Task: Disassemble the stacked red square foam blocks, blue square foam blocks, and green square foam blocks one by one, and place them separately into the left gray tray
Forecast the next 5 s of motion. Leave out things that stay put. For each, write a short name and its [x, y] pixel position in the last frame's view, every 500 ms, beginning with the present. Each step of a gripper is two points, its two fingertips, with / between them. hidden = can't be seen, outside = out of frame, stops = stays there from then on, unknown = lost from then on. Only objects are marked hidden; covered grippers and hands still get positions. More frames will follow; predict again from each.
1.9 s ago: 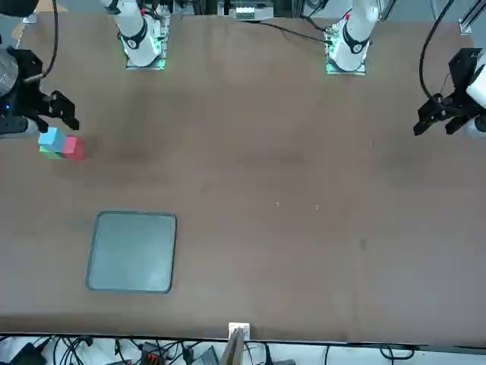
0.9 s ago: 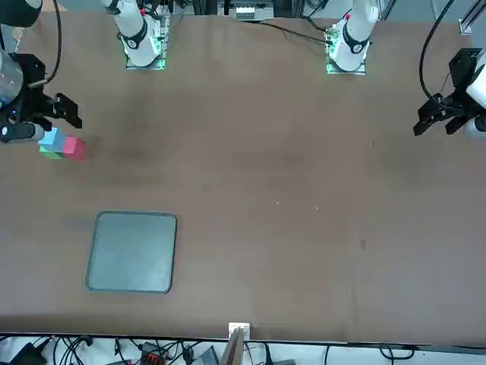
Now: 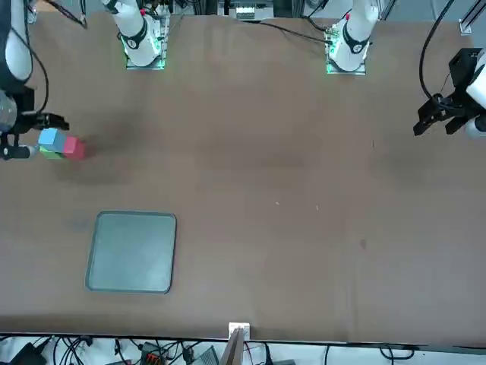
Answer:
blue foam block: [52, 140] [52, 140] [52, 140] [52, 140] [52, 140] [52, 140] [52, 140] [52, 141] [48, 138] [45, 140] [61, 168]
left gripper: [68, 129]/[61, 120] [49, 135]/[43, 124] [55, 139]/[49, 126] [56, 141]/[52, 128] [58, 141]/[55, 129] [59, 142]/[56, 129] [61, 143]/[57, 130] [64, 144]/[59, 132] [60, 141]/[55, 129] [57, 143]/[51, 128] [74, 170]/[67, 155]

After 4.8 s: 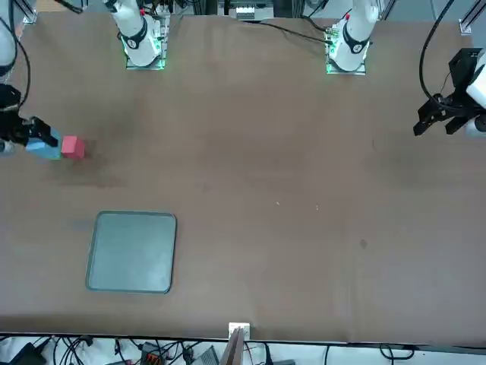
blue foam block: [43, 144] [79, 191] [99, 227] [105, 249] [105, 253] stops
left gripper: [57, 145]/[49, 129] [90, 194]/[85, 182] [110, 229]/[107, 220] [115, 252]/[113, 242] [113, 256]/[111, 245] [105, 252]/[103, 241] [78, 216]/[82, 206] [47, 171]/[58, 163] [48, 143]/[37, 117] [60, 146]/[60, 120] [68, 155]/[70, 132]

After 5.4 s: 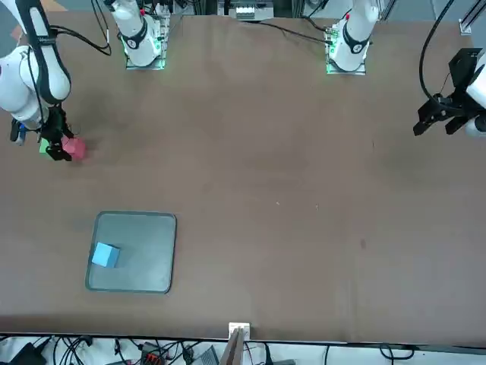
red foam block: [74, 148] [74, 148] [74, 148] [74, 148] [74, 148] [74, 148] [74, 148] [73, 150] [67, 144] [87, 173] [109, 205]
left gripper: [71, 160]/[74, 137] [71, 160]/[74, 138] [70, 154]/[72, 132] [71, 155]/[73, 132] [72, 157]/[75, 134] [73, 159]/[75, 136] [74, 160]/[77, 138] [73, 160]/[74, 140] [71, 157]/[66, 134] [94, 178]/[90, 164] [119, 208]/[117, 197]

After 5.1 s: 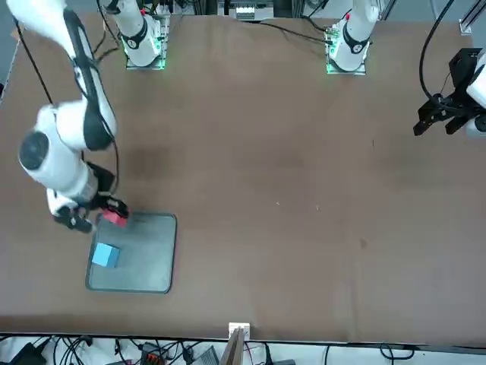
red foam block: [115, 214] [127, 237] [128, 242] stops
left gripper: [126, 217]/[124, 206] [137, 240]/[135, 230] [140, 244]/[138, 235] [136, 243]/[135, 235] [109, 227]/[112, 217] [64, 198]/[74, 187] [55, 177]/[60, 160] [46, 156]/[47, 133] [46, 150]/[46, 126] [48, 149]/[49, 126] [50, 154]/[52, 131]

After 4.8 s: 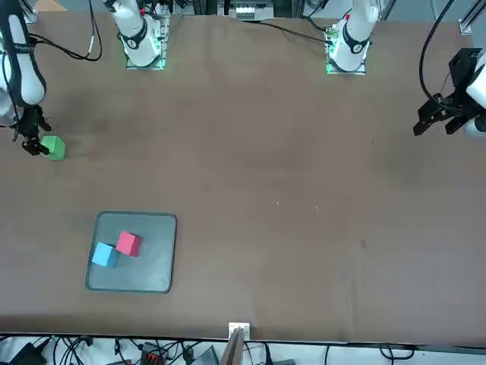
green foam block: [52, 148] [52, 148] [52, 148] [52, 148] [53, 148] [51, 151] [50, 158] [96, 197] [127, 220] [145, 227] [156, 230]
left gripper: [49, 153]/[51, 129] [52, 155]/[53, 132] [52, 157]/[54, 134] [54, 158]/[55, 135] [54, 159]/[55, 137] [52, 162]/[51, 140] [54, 169]/[46, 148] [105, 202]/[100, 188] [137, 222]/[137, 212] [153, 228]/[155, 219] [163, 230]/[166, 222]

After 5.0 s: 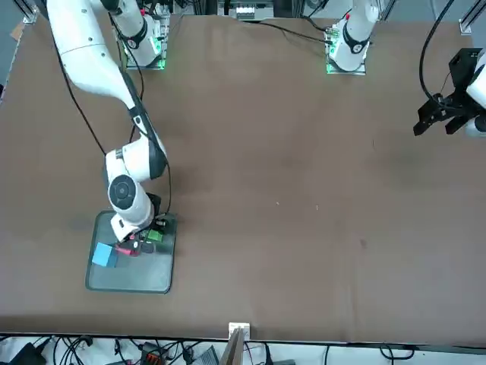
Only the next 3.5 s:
left gripper: [163, 230]/[166, 222] [165, 232]/[169, 222] [158, 222]/[162, 210] [142, 198]/[146, 189] [108, 149]/[105, 133] [88, 133]/[69, 126] [82, 130]/[49, 135] [77, 119]/[45, 123]

